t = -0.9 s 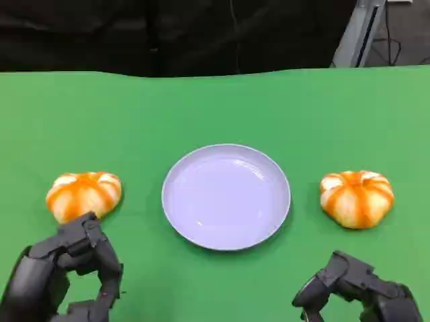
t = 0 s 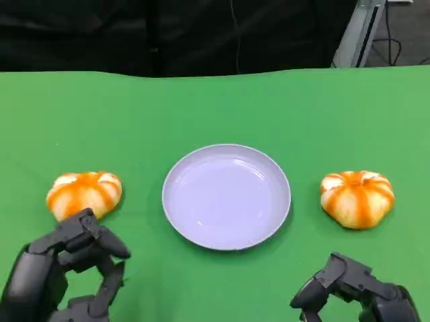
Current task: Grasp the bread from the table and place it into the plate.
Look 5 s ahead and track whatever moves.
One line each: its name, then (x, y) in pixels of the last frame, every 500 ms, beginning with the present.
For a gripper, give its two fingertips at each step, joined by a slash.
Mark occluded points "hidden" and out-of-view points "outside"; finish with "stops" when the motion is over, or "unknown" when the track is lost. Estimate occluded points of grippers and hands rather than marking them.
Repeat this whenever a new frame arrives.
orange striped bread roll: (84, 197) (84, 197) (84, 197) (84, 197) (84, 197) (85, 197) (89, 193) (138, 182) (187, 170) (230, 168) (233, 198)
left gripper: (122, 263)/(129, 255) (128, 267)/(133, 195) (106, 237)/(114, 154) (102, 218)/(107, 138) (89, 216)/(101, 152) (89, 212)/(103, 175) (90, 207)/(110, 171) (140, 199)/(159, 164) (190, 192)/(208, 158) (230, 192)/(252, 156) (220, 201)/(247, 130)

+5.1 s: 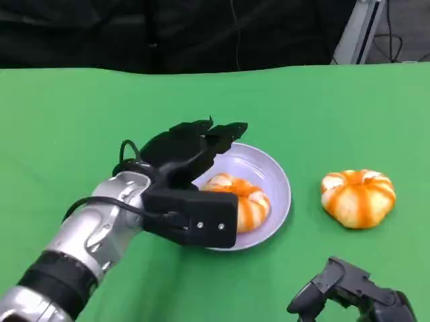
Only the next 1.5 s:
left gripper: (218, 203)/(246, 125) (210, 206)/(217, 117) (134, 228)/(150, 205) (108, 277)/(117, 276)

